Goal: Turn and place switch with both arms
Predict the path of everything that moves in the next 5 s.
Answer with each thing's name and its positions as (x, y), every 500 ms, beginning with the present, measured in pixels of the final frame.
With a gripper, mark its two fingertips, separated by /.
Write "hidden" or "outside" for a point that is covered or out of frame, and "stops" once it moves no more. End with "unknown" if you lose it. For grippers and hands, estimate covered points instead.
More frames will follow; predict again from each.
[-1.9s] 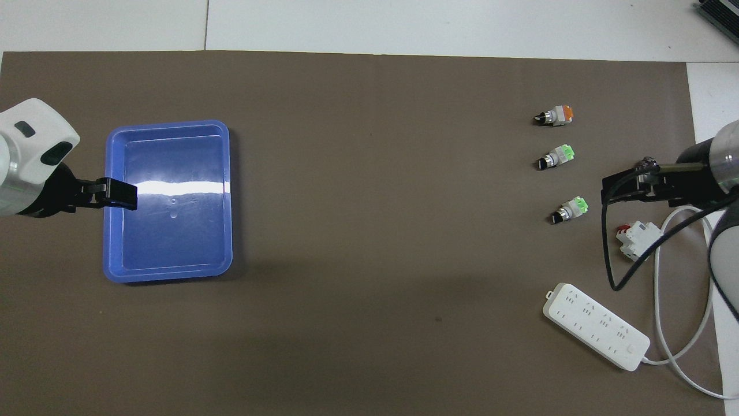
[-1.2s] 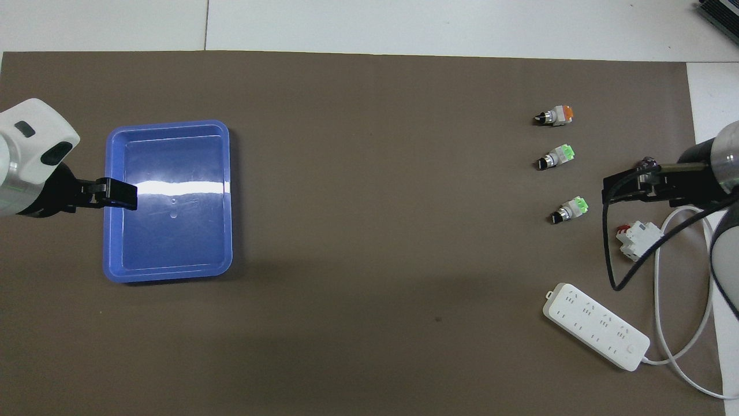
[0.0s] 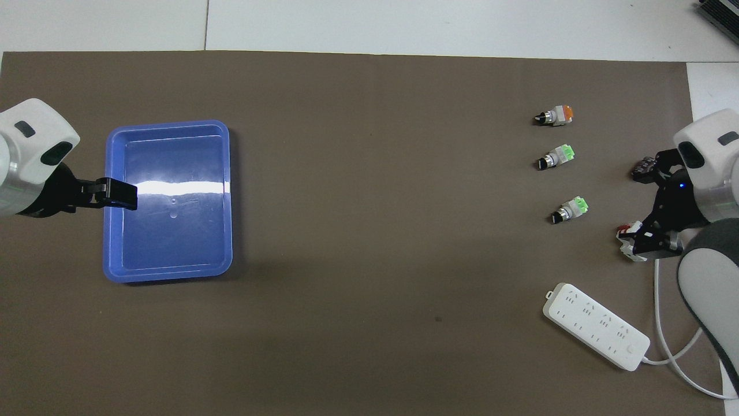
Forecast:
green-ended rotary switch: (570, 210) (570, 210) (570, 210) (570, 210) (570, 210) (570, 215) (555, 219) (510, 225) (450, 227) (407, 229) (390, 228)
robot's left gripper: (130, 202)/(72, 205) (130, 202)/(72, 205) (130, 202)/(72, 205) (130, 202)/(72, 205) (131, 202)/(72, 205) (133, 202)/(74, 205) (176, 203)/(126, 208) (267, 213)/(228, 217) (334, 230)/(300, 229) (368, 233)/(346, 229) (365, 224)/(346, 218)
robot's right gripper: (643, 181)/(627, 234) (608, 181)/(621, 230) (585, 187)/(609, 224) (585, 196)/(610, 228) (577, 196)/(597, 228) (577, 204)/(585, 220) (567, 211)/(574, 228) (510, 213)/(517, 232) (445, 215)/(450, 236) (403, 218)/(405, 239) (384, 217)/(385, 239)

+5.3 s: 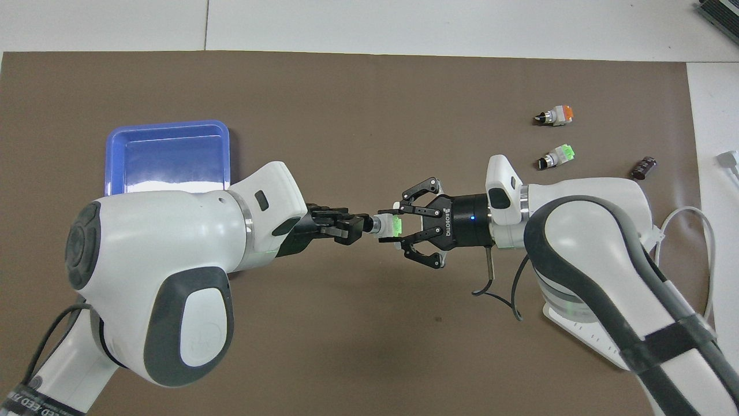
robot's left gripper: (365, 218)/(346, 212) (366, 216)/(347, 211) (370, 215)/(350, 209) (371, 212)/(350, 203) (371, 222)/(351, 211) (370, 223)/(352, 213) (370, 219)/(354, 209) (369, 216)/(355, 208) (370, 217)/(359, 211) stops

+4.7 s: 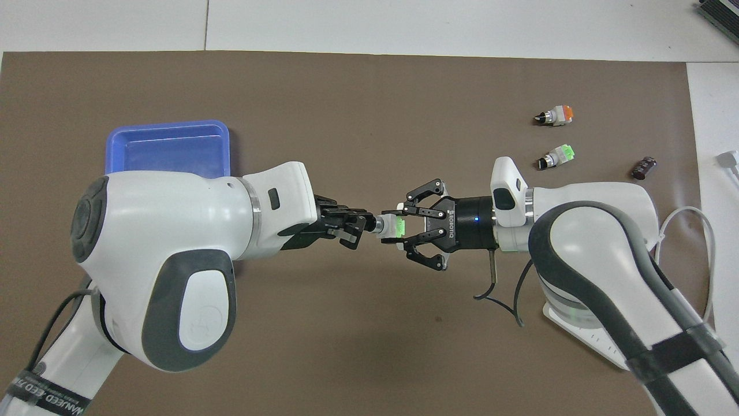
green-ended rotary switch: (386, 226) (385, 226) (382, 229) (383, 229) (386, 231) (387, 232) (387, 233) (379, 233) (337, 229) (262, 225) (209, 222)
robot's left gripper: (368, 216)/(364, 214) (364, 217)/(361, 216) (361, 218)/(357, 219) (362, 218)/(358, 220) (363, 222)/(360, 226) (363, 223)/(361, 227) (364, 225)/(362, 229) (362, 225)/(360, 229) (317, 223)/(314, 226) (247, 220)/(243, 221) (169, 208)/(165, 208)
robot's right gripper: (385, 216)/(385, 238) (383, 217)/(383, 239) (381, 218)/(381, 241) (383, 218)/(383, 240) (385, 221)/(385, 244) (386, 221)/(386, 244) (389, 215)/(389, 248) (396, 204)/(395, 256) (412, 203)/(412, 254) (477, 193)/(472, 246) (571, 163)/(547, 215)

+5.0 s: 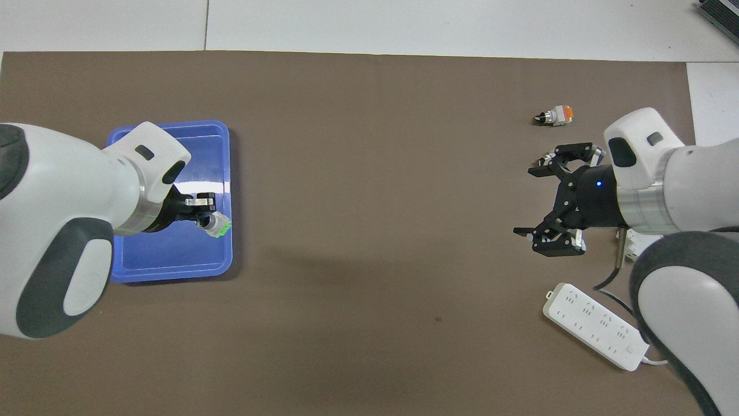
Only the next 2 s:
green-ended rotary switch: (215, 223) (154, 217) (151, 216) (152, 205) (152, 200)
robot's left gripper: (174, 208)/(169, 208) (131, 206)/(126, 206) (128, 203)/(103, 201) (116, 203)/(56, 196) (95, 219)/(31, 211)
robot's right gripper: (564, 166)/(542, 219) (618, 141)/(567, 175) (640, 157)/(577, 161) (655, 169)/(592, 165) (655, 187)/(592, 183)

